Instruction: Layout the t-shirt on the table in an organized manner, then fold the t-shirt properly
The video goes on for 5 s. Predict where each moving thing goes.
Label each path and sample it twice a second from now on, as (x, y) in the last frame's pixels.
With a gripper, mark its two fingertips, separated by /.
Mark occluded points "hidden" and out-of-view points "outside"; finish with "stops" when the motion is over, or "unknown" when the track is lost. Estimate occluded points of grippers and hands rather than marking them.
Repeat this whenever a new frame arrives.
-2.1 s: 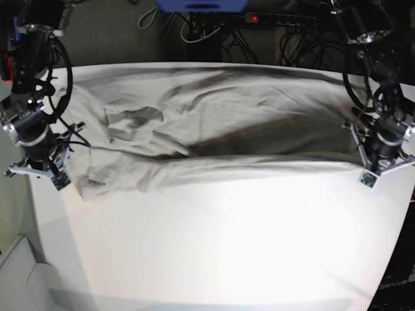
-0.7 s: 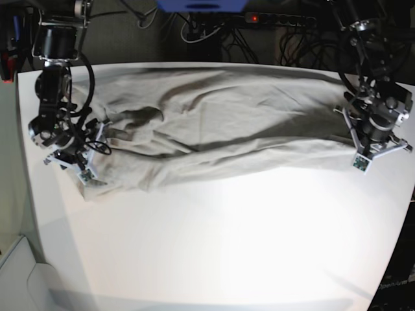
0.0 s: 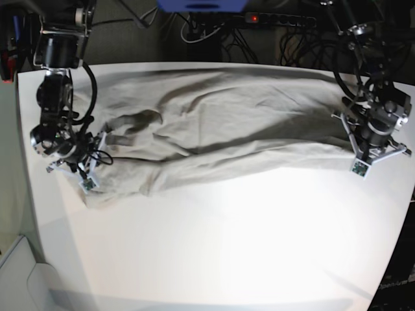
robot's left gripper: (361, 151)/(360, 150) (365, 155)/(364, 154) (372, 160)/(371, 160) (378, 158)/(377, 157) (374, 139)/(373, 138) (378, 129)/(377, 128) (365, 114)/(354, 107) (391, 124)/(361, 111) (389, 120)/(359, 108) (380, 103)/(351, 90) (396, 109)/(364, 104)
robot's right gripper: (100, 162)/(98, 163) (86, 183)/(84, 184) (78, 163)/(75, 164) (83, 136)/(80, 138) (89, 120)/(86, 122) (93, 116)/(90, 118) (93, 118)/(90, 119) (91, 137)/(76, 146) (121, 147)/(107, 156) (121, 142)/(109, 150) (117, 150)/(104, 158)

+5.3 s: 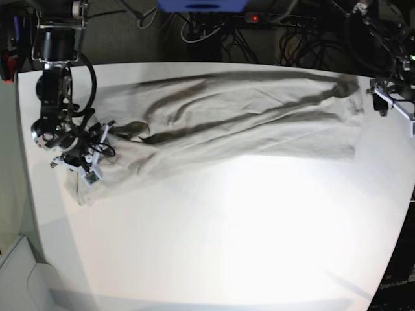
beige t-shirt: (204, 124) (202, 125) (201, 125) (200, 125) (200, 125) (200, 125) (199, 126) (190, 127) (185, 127) stops
robot's left gripper: (414, 111)/(383, 111) (396, 138)/(366, 140) (348, 154)/(329, 152) (337, 146)/(337, 146) (334, 147)/(333, 147) (333, 146)/(333, 146) (333, 147)/(333, 147) (333, 147)/(333, 147) (333, 147)/(333, 147) (343, 155)/(342, 155) (313, 169)/(313, 169)
robot's right gripper: (109, 151)/(96, 158) (105, 149)/(93, 157) (101, 149)/(89, 157) (78, 168)/(64, 175) (93, 147)/(73, 158) (94, 156)/(75, 166) (97, 160)/(86, 166) (80, 162)/(79, 162) (65, 167)/(64, 168) (66, 157)/(65, 158) (67, 154)/(66, 155)

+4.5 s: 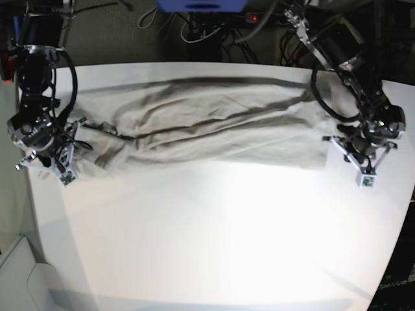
beige t-shirt: (184, 126) (184, 126) (185, 126) (183, 123) (182, 119) (182, 117) (182, 117) (183, 116) (181, 116) (162, 117) (138, 115)
robot's left gripper: (346, 159)/(345, 159) (310, 167)/(310, 166) (297, 168)/(296, 168) (302, 168)/(302, 168) (306, 165)/(305, 165) (346, 169)/(320, 164) (343, 144)/(306, 136) (330, 128)/(300, 122) (322, 133)/(318, 133) (243, 144)/(239, 142) (155, 127)/(152, 125)
robot's right gripper: (67, 157)/(65, 158) (67, 153)/(66, 154) (66, 154)/(64, 155) (58, 140)/(57, 141) (64, 124)/(59, 127) (69, 123)/(57, 132) (72, 123)/(60, 132) (73, 124)/(61, 133) (75, 125)/(63, 134) (83, 125)/(71, 135) (84, 127)/(72, 137)

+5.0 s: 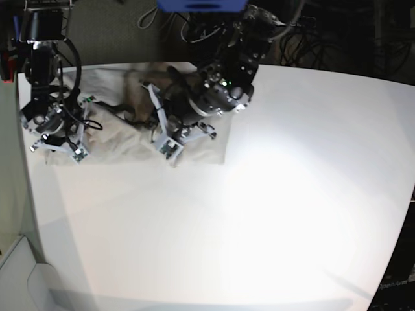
robot's left gripper: (155, 127)/(152, 125) (153, 130)/(146, 127) (139, 147)/(117, 126) (186, 144)/(186, 144) (134, 166)/(134, 166) (176, 146)/(175, 146) (130, 98)/(130, 97) (128, 134)/(128, 133) (163, 137)/(162, 137) (131, 170)/(130, 169) (189, 152)/(189, 152)
robot's right gripper: (84, 127)/(72, 137) (84, 129)/(72, 138) (85, 131)/(73, 140) (84, 135)/(72, 144) (85, 134)/(73, 144) (84, 139)/(71, 148) (76, 148)/(62, 156) (58, 145)/(44, 151) (60, 139)/(46, 145) (60, 140)/(46, 146) (45, 145)/(30, 150)

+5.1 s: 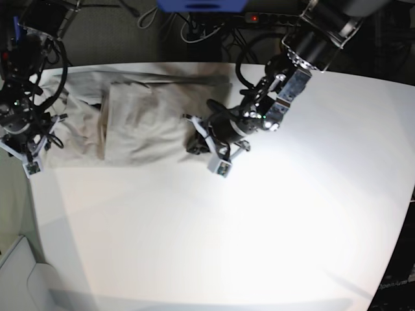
beige t-shirt: (136, 119) (137, 119) (137, 120) (137, 120) (143, 121) (152, 121) (168, 122) (184, 123) (198, 124) stops
robot's left gripper: (190, 150)/(189, 149) (204, 157)/(203, 157) (211, 156)/(210, 155) (211, 156)/(210, 155) (217, 156)/(216, 156) (248, 176)/(247, 176) (254, 160)/(254, 160) (250, 160)/(249, 160) (248, 159)/(248, 159) (253, 153)/(253, 153) (301, 135)/(301, 135)
robot's right gripper: (48, 146)/(33, 151) (52, 134)/(29, 137) (67, 125)/(42, 122) (76, 123)/(52, 120) (81, 122)/(69, 121) (82, 123)/(80, 123) (80, 128)/(77, 128) (110, 138)/(107, 139) (217, 150)/(214, 153) (235, 134)/(233, 137) (200, 147)/(198, 150)

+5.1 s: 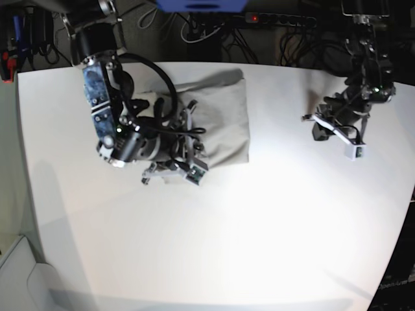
beige t-shirt: (198, 126) (198, 126) (199, 126) (199, 126) (199, 126) (200, 126) (203, 127) (206, 130) (209, 130) stops
robot's left gripper: (314, 138)/(313, 138) (318, 143)/(317, 143) (330, 137)/(329, 137) (331, 133)/(331, 133) (332, 124)/(331, 124) (331, 116)/(331, 116) (341, 106)/(341, 106) (337, 97)/(337, 97) (338, 112)/(337, 112) stops
robot's right gripper: (198, 148)/(196, 150) (207, 140)/(197, 154) (174, 162)/(161, 176) (173, 125)/(171, 127) (191, 93)/(190, 96) (150, 152)/(148, 154) (190, 165)/(188, 167) (235, 168)/(234, 170) (204, 123)/(202, 125) (227, 101)/(226, 104) (209, 126)/(208, 129)

